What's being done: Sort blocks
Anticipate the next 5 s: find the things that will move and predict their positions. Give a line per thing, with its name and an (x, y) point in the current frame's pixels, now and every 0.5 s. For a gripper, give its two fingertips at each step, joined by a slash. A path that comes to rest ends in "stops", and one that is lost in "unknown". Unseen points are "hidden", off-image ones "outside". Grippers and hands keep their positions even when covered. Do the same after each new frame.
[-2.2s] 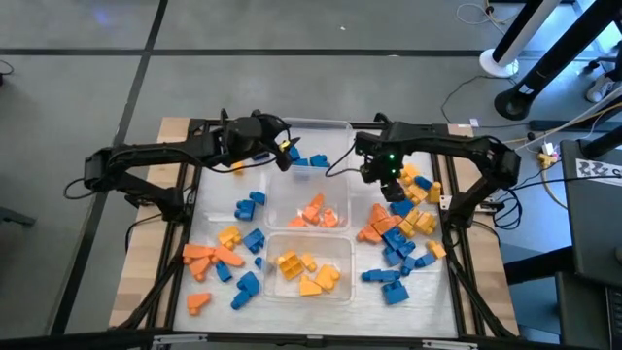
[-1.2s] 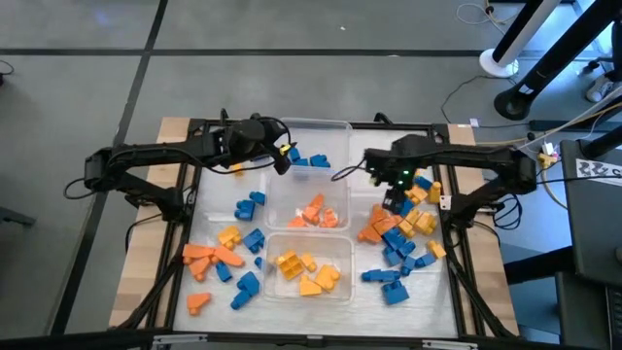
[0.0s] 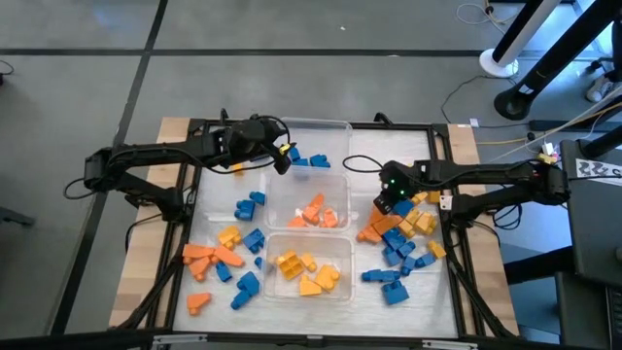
robot's right gripper: (381, 199)/(386, 195) (376, 207)/(385, 200) (372, 211)/(381, 203) (375, 211)/(380, 206) (377, 209)/(378, 208) (373, 213)/(379, 206) (380, 209)/(384, 200) (383, 224)/(385, 213) (382, 227)/(383, 217) (380, 224)/(381, 213) (380, 215)/(380, 212)

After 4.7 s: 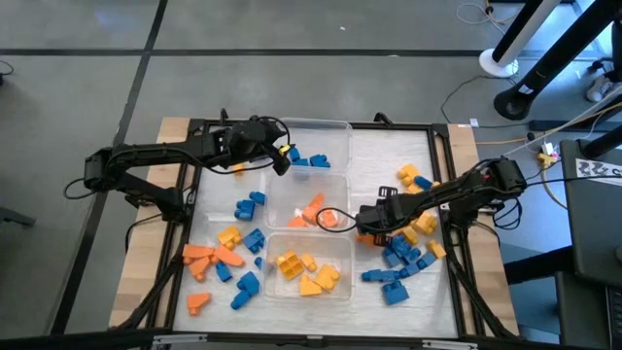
robot's right gripper: (380, 220)/(381, 211) (380, 213)/(380, 213) (379, 215)/(379, 211) (380, 217)/(381, 210) (381, 218)/(381, 213) (384, 213)/(384, 208) (383, 206)/(384, 202) (383, 202)/(383, 202) (381, 206)/(381, 206) (386, 203)/(386, 202) (383, 206)/(387, 196)

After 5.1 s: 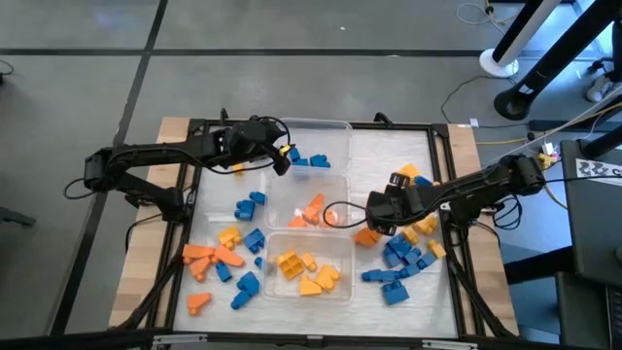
orange wedge block: hidden (379, 202) (378, 202) (376, 201) (375, 199) hidden hidden hidden (338, 195) (321, 201) (317, 204)
robot's left gripper: (286, 133)/(294, 144) (286, 133)/(294, 144) (286, 133)/(294, 144) (285, 134)/(293, 145) (285, 134)/(293, 145) (285, 134)/(293, 145) (285, 134)/(293, 145) (285, 133)/(293, 143) (270, 130)/(279, 140) (234, 176)/(240, 185) (233, 196)/(236, 207)
robot's right gripper: (382, 207)/(386, 195) (383, 213)/(385, 201) (381, 210)/(383, 199) (381, 206)/(383, 196) (381, 198)/(381, 197) (385, 198)/(385, 197) (391, 201)/(391, 201) (382, 193)/(382, 193) (338, 194)/(338, 194) (322, 198)/(322, 198) (320, 201)/(322, 193)

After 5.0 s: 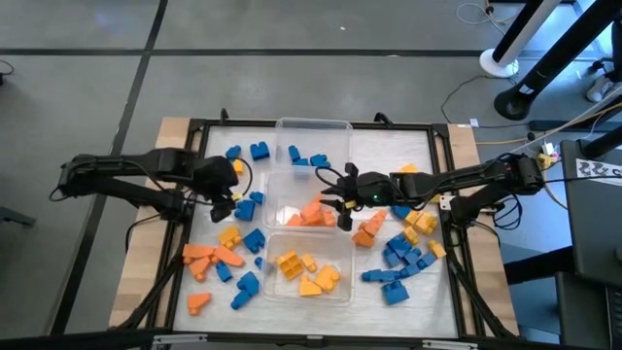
blue two-stud block: (245, 210) (245, 210) (245, 210) (246, 211) (246, 211) (246, 211) (248, 211) (249, 211) (246, 210) (244, 206) (247, 194)
robot's left gripper: (233, 196)/(236, 207) (236, 208)/(245, 212) (243, 211)/(253, 215) (244, 211)/(254, 215) (245, 210)/(256, 213) (243, 210)/(255, 212) (243, 209)/(254, 211) (245, 210)/(256, 213) (246, 208)/(254, 212) (241, 206)/(249, 209) (244, 198)/(250, 198)
robot's right gripper: (320, 201)/(322, 193) (320, 201)/(322, 193) (320, 201)/(322, 193) (320, 201)/(322, 193) (320, 201)/(322, 193) (320, 201)/(322, 193) (320, 201)/(322, 193) (320, 201)/(322, 193) (320, 200)/(322, 192) (320, 200)/(322, 192) (329, 188)/(330, 178)

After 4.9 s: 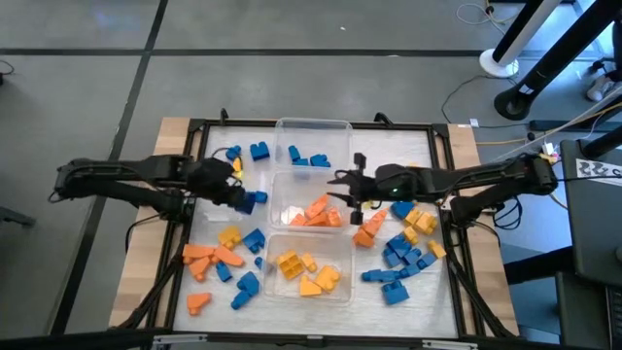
blue two-stud block: (245, 202) (262, 138) (291, 144) (295, 143) (295, 140) (294, 145) (294, 155) stops
robot's left gripper: (242, 201)/(248, 203) (258, 137)/(262, 139) (290, 142)/(295, 145) (291, 138)/(296, 141) (289, 137)/(295, 141) stops
robot's right gripper: (327, 191)/(328, 182) (354, 169)/(356, 159) (368, 170)/(370, 160) (387, 169)/(391, 162) (384, 182)/(386, 174) (382, 201)/(381, 193) (389, 216)/(385, 210) (386, 214)/(382, 207) (386, 215)/(382, 206) (387, 222)/(378, 209) (385, 223)/(377, 212)

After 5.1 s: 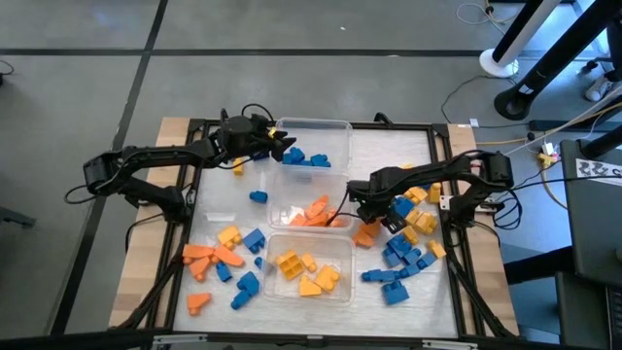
orange sloped block: (372, 226) (374, 228) (377, 230) (379, 232) (380, 232) (380, 232) (380, 232) (380, 233) (377, 234) (369, 235) (361, 234)
small orange block: (363, 238) (363, 245) (363, 252) (363, 260) stops
robot's right gripper: (385, 223)/(377, 212) (388, 220)/(385, 216) (390, 220)/(388, 217) (386, 216)/(383, 212) (395, 211)/(393, 206) (392, 228)/(393, 224) (388, 226)/(390, 223) (388, 227)/(391, 225) (383, 232)/(385, 229) (375, 235)/(376, 232) (361, 234)/(362, 232)

